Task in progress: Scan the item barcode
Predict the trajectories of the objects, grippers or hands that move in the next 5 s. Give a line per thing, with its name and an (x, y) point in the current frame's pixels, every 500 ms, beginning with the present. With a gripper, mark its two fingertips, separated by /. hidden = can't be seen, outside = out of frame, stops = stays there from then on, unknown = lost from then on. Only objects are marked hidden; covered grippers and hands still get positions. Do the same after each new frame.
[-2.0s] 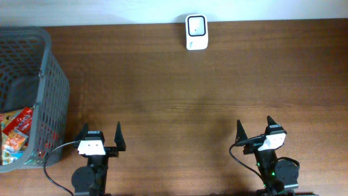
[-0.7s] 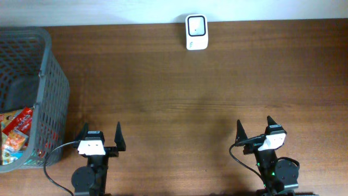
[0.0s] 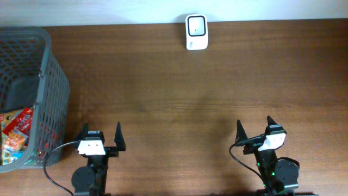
small orange tissue pack: (16, 140) (16, 140) (16, 140) hidden (16, 140) (16, 140) hidden hidden (142, 52) (173, 107) (181, 121)
robot's left gripper: (87, 124)/(117, 123) (87, 124)/(117, 123) (78, 94)/(117, 105) (54, 55)/(91, 50) outside (0, 136)/(22, 113) (15, 142)/(24, 133) outside (123, 37)/(123, 37) (159, 85)/(184, 90) outside

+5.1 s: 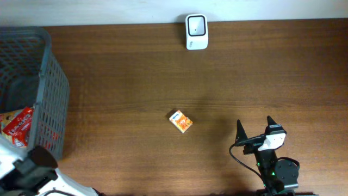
red candy bag: (20, 124) (21, 126) (29, 112) (144, 80) (182, 78) (194, 81) stops
large yellow wipes packet: (15, 135) (15, 135) (15, 135) (15, 135) (15, 135) (15, 135) (15, 135) (15, 135) (15, 135) (9, 113) (72, 82)
small teal tissue pack: hidden (18, 156) hidden (18, 156) hidden hidden hidden hidden hidden hidden (30, 152)
robot's left gripper: outside (19, 140)/(36, 118) (25, 112)/(26, 110) (133, 44)/(135, 44) (184, 90)/(198, 91) outside (10, 127)/(33, 108) (2, 125)/(27, 104) (19, 140)/(43, 122) (26, 133)/(26, 133) (41, 36)/(41, 36)

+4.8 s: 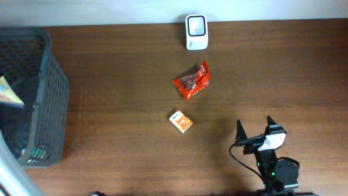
large yellow wipes packet: (2, 91) (177, 67) (167, 95) stops
small teal tissue pack: (30, 152) (30, 152) (30, 152) hidden hidden hidden (5, 89) hidden (197, 112) stops
robot's left gripper: outside (177, 62)/(177, 62) (125, 49)/(155, 48) outside/(8, 90) (28, 156)/(38, 132) (34, 161)/(38, 148) outside (177, 86)/(178, 86) (137, 58)/(169, 58) (127, 69)/(155, 63) (128, 67)/(155, 62)

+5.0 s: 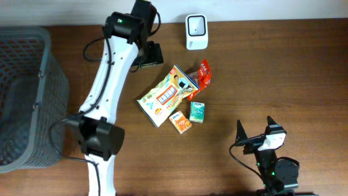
small orange tissue pack: (181, 122) (181, 122) (181, 122) (181, 123) (181, 128) (181, 131) stops
red candy bag: (196, 81) (196, 81) (196, 81) (197, 84) (202, 100) (204, 109) (203, 108) stops
large yellow wipes packet: (167, 95) (167, 95) (167, 95) (167, 97) (162, 105) (159, 110) stops
small teal tissue pack: (197, 112) (197, 112) (197, 112) (198, 114) (206, 123) (210, 128) stops
robot's left gripper: (128, 67)/(155, 62) (148, 77)/(171, 79) (157, 65)/(176, 67) (190, 70)/(197, 74) (194, 86)/(196, 87) (206, 90)/(206, 90) (183, 82)/(206, 90) (137, 52)/(163, 55) (135, 52)/(161, 55) (135, 52)/(161, 54) (138, 62)/(164, 64)
robot's right gripper: (239, 121)/(267, 118) (239, 121)/(267, 118) (239, 121)/(267, 117) (239, 121)/(267, 118) (239, 121)/(267, 117) (239, 121)/(267, 118) (239, 121)/(267, 117) (243, 120)/(271, 118) (254, 119)/(283, 106) (211, 81)/(230, 81) (203, 105)/(218, 103)

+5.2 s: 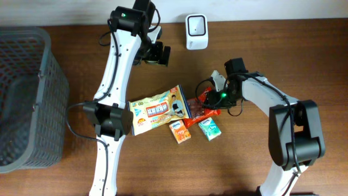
red candy bag: (201, 107) (211, 94) (209, 86) (192, 87) (187, 90) (186, 90) (186, 90) (186, 90) (186, 90) (189, 90) (195, 89)
large yellow wipes packet: (159, 110) (159, 110) (158, 110) (156, 112) (152, 113) (151, 114) (151, 114) (150, 115) (148, 116) stops
robot's left gripper: (142, 63)/(167, 65) (142, 63)/(167, 65) (142, 63)/(167, 65) (148, 90)/(161, 91) (147, 109)/(155, 110) (148, 75)/(171, 78) (183, 72)/(183, 72) (163, 89)/(163, 89) (138, 66)/(163, 66) (170, 83)/(188, 94) (182, 90)/(191, 91)
robot's right gripper: (204, 107)/(211, 106) (246, 67)/(246, 67) (196, 82)/(202, 81) (198, 73)/(203, 74) (187, 90)/(189, 90) (199, 75)/(222, 79) (207, 78)/(208, 78) (210, 93)/(210, 93) (213, 71)/(237, 77) stops

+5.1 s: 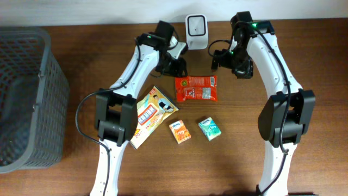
red candy bag: (196, 89) (203, 96) (208, 101) (208, 101) (208, 101) (208, 101) (208, 101) (205, 97) (219, 101) (232, 105) (204, 106)
small teal tissue pack: (210, 128) (214, 132) (217, 134) stops
robot's left gripper: (178, 77)/(187, 78) (185, 89)/(189, 90) (179, 87)/(198, 87) (158, 80)/(180, 82) (159, 80)/(180, 82) (158, 82)/(180, 83) (158, 82)/(180, 83) (157, 83)/(179, 84) (158, 82)/(180, 84) (195, 91)/(214, 97) (185, 96)/(203, 97)
robot's right gripper: (213, 71)/(237, 77) (213, 71)/(237, 77) (213, 71)/(237, 77) (212, 66)/(236, 72) (219, 90)/(243, 94) (220, 91)/(244, 95) (208, 97)/(225, 102) (210, 97)/(210, 97) (241, 94)/(244, 93) (229, 100)/(239, 103) (232, 75)/(251, 84)

